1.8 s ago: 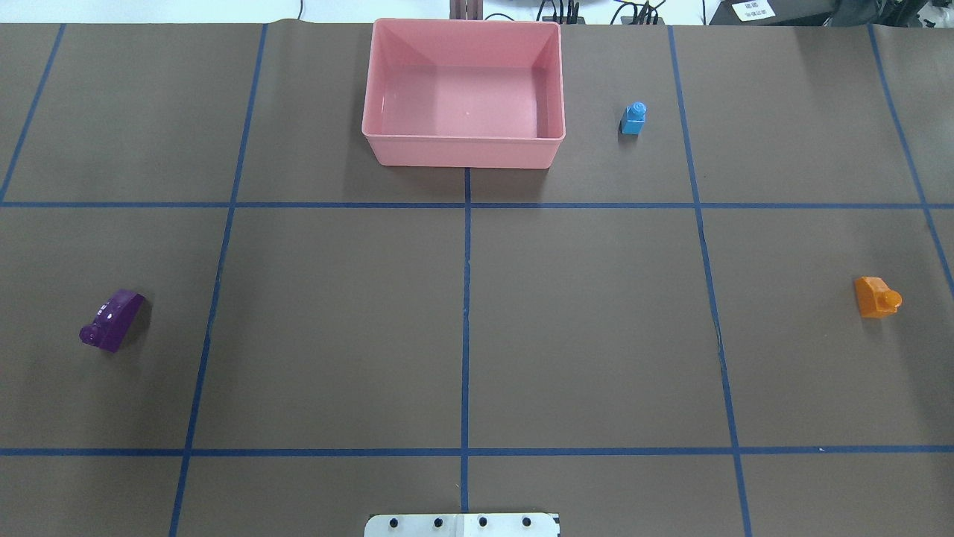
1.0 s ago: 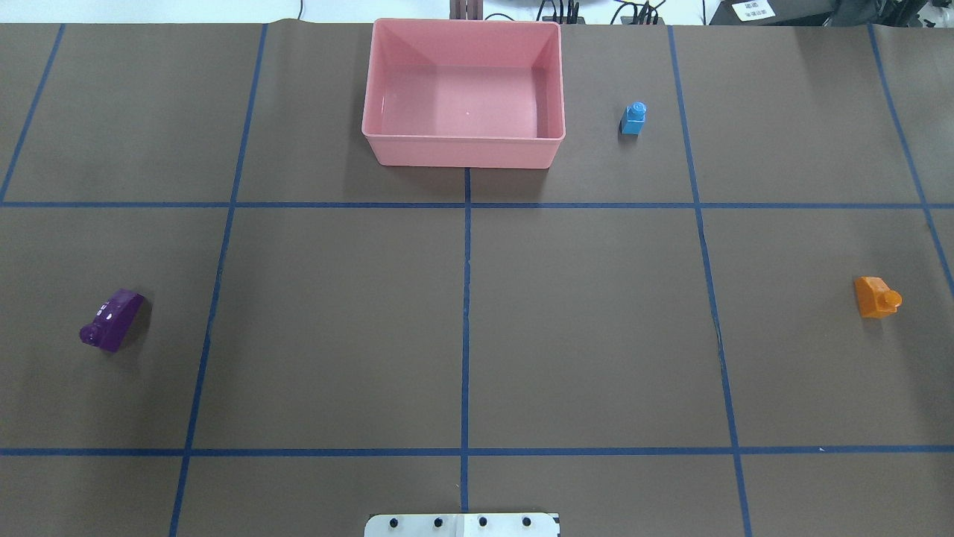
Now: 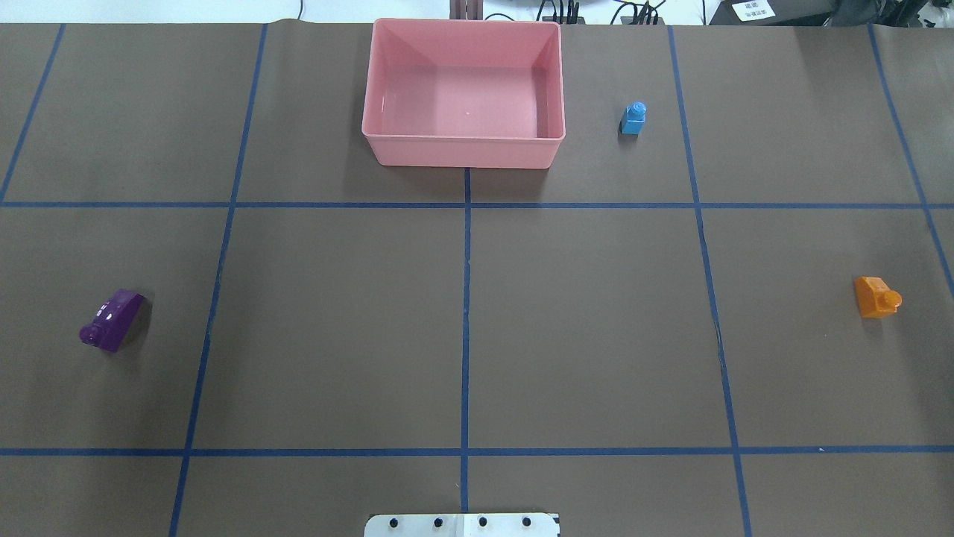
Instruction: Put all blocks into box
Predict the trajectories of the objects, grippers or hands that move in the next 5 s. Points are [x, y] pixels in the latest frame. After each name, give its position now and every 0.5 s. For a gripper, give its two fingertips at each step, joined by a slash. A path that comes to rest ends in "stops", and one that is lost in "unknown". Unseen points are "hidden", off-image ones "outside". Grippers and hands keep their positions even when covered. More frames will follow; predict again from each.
orange block: [876, 297] [876, 297] [876, 297] [877, 298] [878, 301] [851, 273] [798, 222] [693, 158] [568, 113] [521, 123] [494, 130]
purple block: [112, 321] [112, 321] [112, 321] [112, 321] [112, 321] [112, 321] [112, 321] [112, 321] [126, 313] [167, 291] [234, 242]
robot's left gripper: outside outside outside outside outside outside/[21, 273] [30, 299]/[78, 321] [55, 318]/[100, 342] [74, 324]/[106, 341] [110, 322]/[127, 331] [236, 240]/[256, 245]
robot's right gripper: outside [941, 276]/outside [886, 296]/[934, 295] [849, 291]/[897, 292] [850, 300]/[884, 300] [842, 286]/[860, 286] [751, 198]/[770, 201] [626, 127]/[648, 132] [533, 104]/[553, 110] [498, 106]/[517, 113] [475, 87]/[521, 103]

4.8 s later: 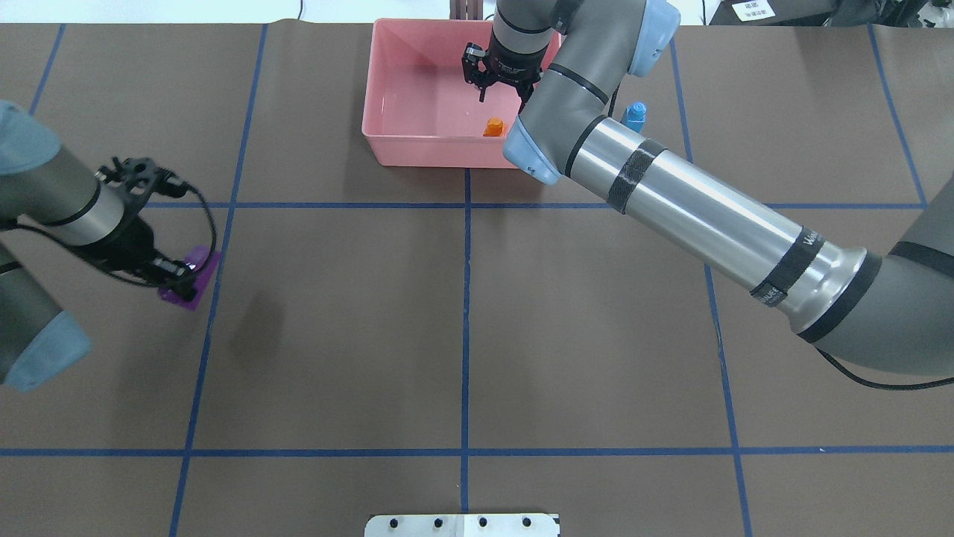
purple block: [191, 277] [293, 193] [389, 115] [426, 97] [431, 116] stops
robot's left gripper: [168, 287]/[186, 294] [307, 178]/[329, 179] [397, 112]/[419, 109] [411, 88]/[438, 84] [405, 66]/[462, 52] [340, 103]/[401, 93] [227, 178]/[290, 179] [146, 218]/[211, 225] [56, 268]/[122, 285] outside/[34, 379] outside/[31, 491]
robot's right gripper: [485, 100]/[516, 111] [513, 78]/[565, 99] [699, 122]/[750, 139] [896, 237]/[951, 244] outside outside outside outside outside outside [935, 265]/[953, 271]

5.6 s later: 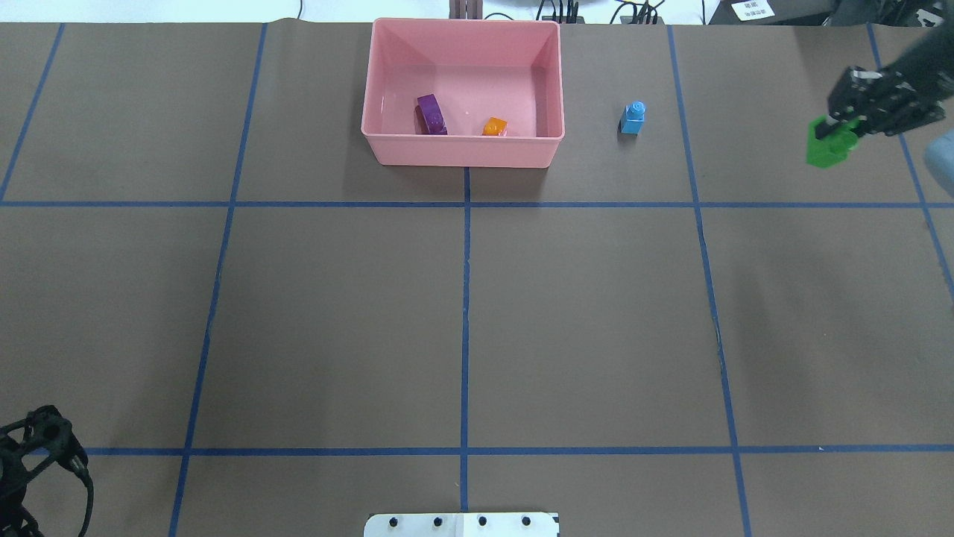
small blue block: [634, 118] [634, 118] [634, 118] [634, 118] [634, 118] hidden hidden [634, 118] [634, 118] [629, 110] [608, 79]
green block: [830, 140] [623, 99] [556, 105] [504, 115] [514, 136] [528, 136] stops
long blue block: hidden hidden hidden hidden hidden hidden hidden [224, 274] [349, 136] [407, 83] [403, 86]
robot's left gripper: [2, 512]/outside outside outside outside outside outside [100, 464]/[115, 480] [221, 262]/[240, 270] [345, 122]/[367, 126] [404, 61]/[425, 63] [398, 38]/[419, 41]
robot's right gripper: [762, 115]/[783, 122] [599, 95]/[620, 103] [525, 98]/[545, 106] [495, 111]/[514, 119] [480, 91]/[526, 111] [546, 40]/[596, 66] [641, 64]/[691, 83] [633, 101]/[682, 114] [619, 114]/[666, 125] [609, 114]/[655, 124] [608, 119]/[642, 127]

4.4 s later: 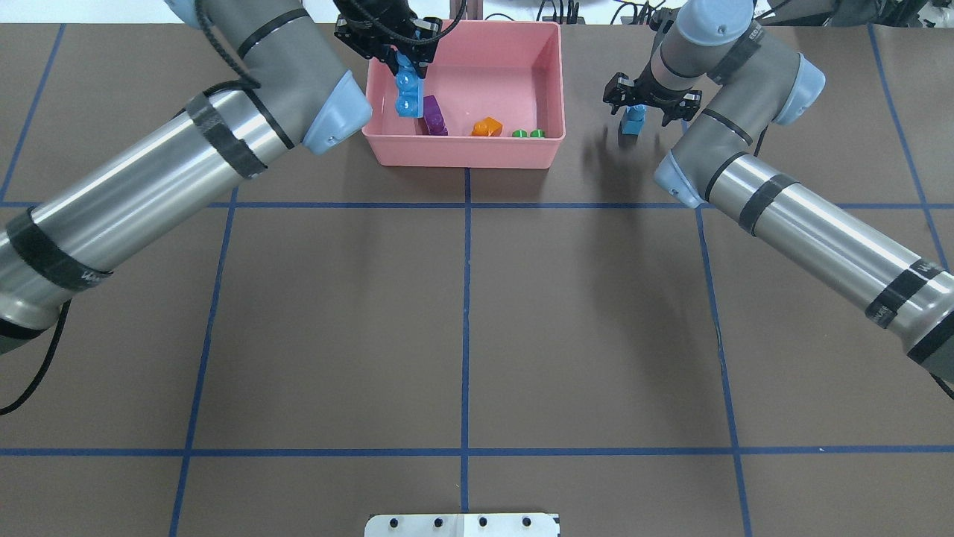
small blue block: [634, 118] [613, 87] [593, 55] [573, 24] [537, 55] [500, 86] [464, 117] stops
robot's left gripper: [399, 70]/[421, 73] [401, 43]/[422, 46] [362, 1]/[416, 5] outside/[360, 2] [177, 6]/[227, 16] [7, 61]/[56, 76] outside outside outside outside outside
robot's right gripper: [613, 113]/[659, 124] [604, 116]/[647, 126] [616, 103]/[633, 108] [557, 33]/[577, 40] [480, 71]/[499, 80] [451, 76]/[493, 96] [568, 53]/[621, 80] [814, 129]/[874, 143] outside outside outside

